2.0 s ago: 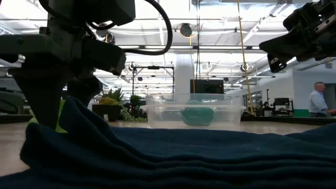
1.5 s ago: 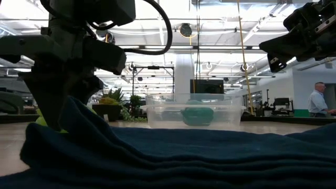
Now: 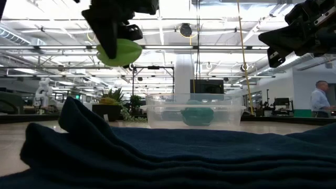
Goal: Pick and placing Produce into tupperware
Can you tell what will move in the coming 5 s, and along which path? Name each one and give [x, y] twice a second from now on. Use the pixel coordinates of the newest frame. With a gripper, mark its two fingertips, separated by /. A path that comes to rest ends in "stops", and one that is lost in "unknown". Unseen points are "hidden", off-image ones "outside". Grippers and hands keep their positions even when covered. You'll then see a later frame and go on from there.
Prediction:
green star fruit: [119, 53] [139, 43] [159, 33] [176, 41] [183, 67] [184, 81] [185, 82] [185, 85] [183, 88] [178, 98] [179, 99]
robot's left gripper: [126, 66]/[115, 59] [162, 50]/[153, 42] [167, 44]/[159, 36] [186, 46]/[182, 35] [192, 78]/[187, 69] [192, 91]/[187, 82] [191, 90]/[187, 81] [192, 96]/[189, 89] [190, 97]/[187, 90] [183, 108]/[179, 103] [185, 108]/[181, 103]
robot's right gripper: [260, 43]/[260, 43] [260, 40]/[260, 40] [258, 27]/[258, 27] [258, 29]/[258, 29] [257, 35]/[257, 35] [258, 37]/[258, 37] [258, 37]/[258, 37] [258, 37]/[258, 37] stops

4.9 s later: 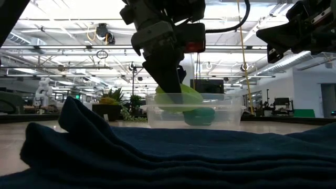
green star fruit: [178, 99] [179, 102] [180, 105] [181, 109] [180, 109] [180, 109] [186, 113] [187, 113] [187, 113] [186, 113] [181, 112]
teal bell pepper: [199, 113] [201, 113] [202, 113] [204, 113] [204, 113] [204, 113] [206, 113] [206, 113] [206, 113] [204, 113] [195, 113]
clear plastic tupperware: [194, 112] [194, 112] [194, 112] [194, 112] [194, 112] [194, 112] [196, 112] [196, 112] [196, 112] [194, 112] [185, 112]
robot's left gripper: [185, 108]/[181, 103] [189, 114]/[186, 111] [188, 119]/[184, 115] [189, 119]/[185, 114] [189, 119]/[185, 115] [187, 120]/[181, 116] [191, 131]/[185, 129] [190, 132]/[185, 130] [191, 130]/[185, 127] [190, 128]/[184, 124] [190, 115]/[183, 112]

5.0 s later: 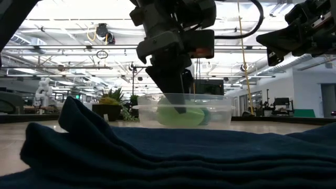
robot's left gripper: [190, 115]/[183, 112] [186, 91]/[177, 87] [193, 68]/[192, 67] [194, 47]/[194, 47] outside [152, 21]/[152, 21] [122, 41]/[122, 41] [114, 54]/[114, 54] [109, 54]/[109, 54] [109, 57]/[109, 57] [110, 54]/[110, 53]
robot's right gripper: [258, 45]/[258, 45] [258, 45]/[258, 45] [258, 46]/[258, 46] [259, 47]/[259, 47] [259, 48]/[259, 48] [259, 47]/[259, 47] [257, 51]/[257, 51] [253, 46]/[253, 46] [252, 48]/[252, 48] [252, 55]/[252, 55] [241, 58]/[241, 58]

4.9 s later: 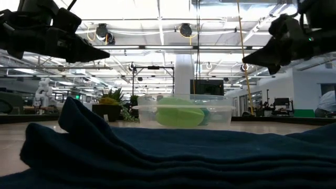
robot's right gripper: [244, 56]/[244, 56] [231, 65]/[231, 65] [216, 72]/[216, 72] [200, 75]/[200, 75] [205, 79]/[205, 79] [203, 73]/[204, 77] [201, 90]/[208, 97] [199, 100]/[205, 105] [192, 94]/[199, 101] [193, 94]/[201, 102] [195, 107]/[204, 112]

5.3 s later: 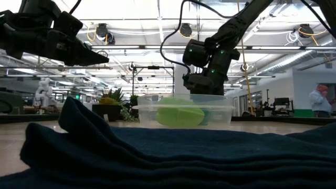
red toy carrot with green top: hidden hidden hidden hidden [197, 95] [196, 71] [199, 62] [204, 58] [210, 54] [205, 51] [194, 56]
robot's right gripper: [198, 116]/[207, 120] [200, 118]/[206, 121] [198, 114]/[201, 117] [196, 112]/[199, 114] [194, 98]/[197, 101] [191, 66]/[192, 72] [194, 47]/[194, 55] [208, 48]/[206, 56] [205, 45]/[202, 53] [201, 39]/[198, 47] [187, 51]/[185, 58]

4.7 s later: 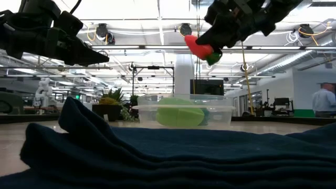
green star fruit: [180, 112] [180, 112] [180, 112] [180, 112] [180, 112] [180, 112] [180, 112] [180, 111] [185, 112] [188, 112] [188, 112]
red toy carrot with green top: [202, 49] [188, 60] [175, 71] [167, 81] [165, 91] [167, 97] [167, 106] [169, 111] [168, 115] [167, 117] [166, 118]
teal bell pepper: [195, 113] [195, 113] [195, 113] [195, 113] [200, 113] [207, 113] stops
robot's right gripper: [198, 41]/[195, 49] [183, 54]/[181, 61] [176, 68]/[172, 73] [166, 83]/[162, 86] [165, 86]/[161, 88] [169, 94]/[164, 95] [168, 106]/[163, 106] [169, 108]/[164, 108] [169, 107]/[163, 108] [166, 92]/[161, 93] [174, 95]/[170, 93]

